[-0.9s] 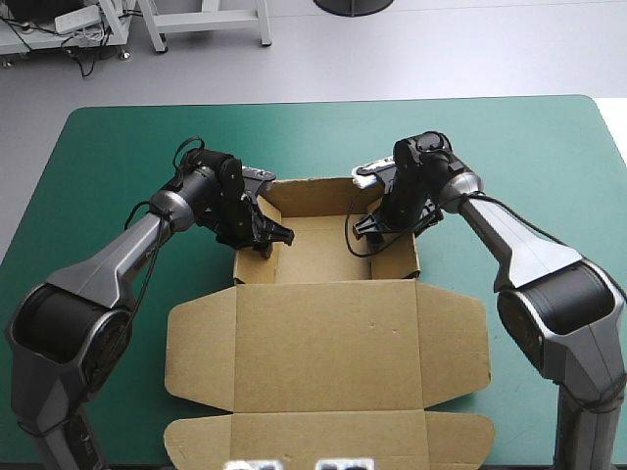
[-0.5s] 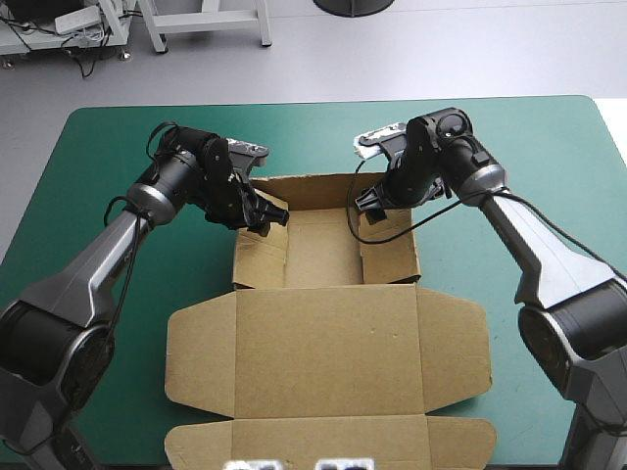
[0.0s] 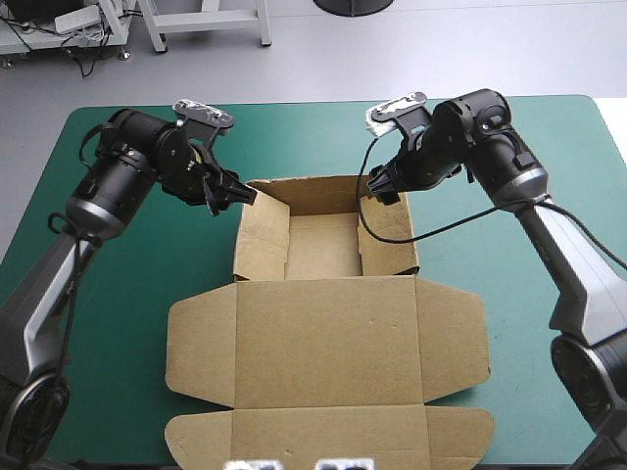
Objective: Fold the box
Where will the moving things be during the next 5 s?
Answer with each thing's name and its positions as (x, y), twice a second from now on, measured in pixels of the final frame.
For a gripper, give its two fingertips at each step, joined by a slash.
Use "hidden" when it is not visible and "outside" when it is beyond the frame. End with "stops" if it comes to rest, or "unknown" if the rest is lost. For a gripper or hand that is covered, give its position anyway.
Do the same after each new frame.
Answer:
brown cardboard box: (327, 322) (327, 322) (327, 322) (327, 322) (327, 322) (329, 324) (396, 294) (517, 268) (557, 261) (553, 251) (553, 251)
left gripper: (220, 207)/(225, 210) (152, 162)/(152, 169) (121, 222)/(120, 228) (90, 283)/(90, 289) (78, 307)/(77, 313) (78, 307)/(77, 313) (78, 307)/(77, 313) (78, 307)/(77, 313) (80, 308)/(79, 314) (84, 309)/(83, 315) (87, 310)/(86, 316)
right gripper: (386, 204)/(393, 202) (411, 193)/(418, 190) (400, 211)/(412, 205) (389, 229)/(405, 221) (383, 244)/(412, 232) (390, 243)/(407, 236) (439, 195)/(447, 192) outside outside (612, 187)/(625, 186) (572, 109)/(578, 103)

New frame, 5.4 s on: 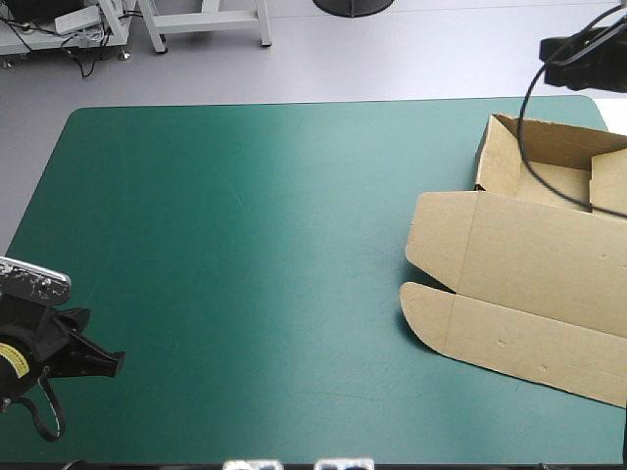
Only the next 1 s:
right gripper: (542, 53)/(542, 43) (500, 112)/(499, 104) (490, 296)/(489, 288)

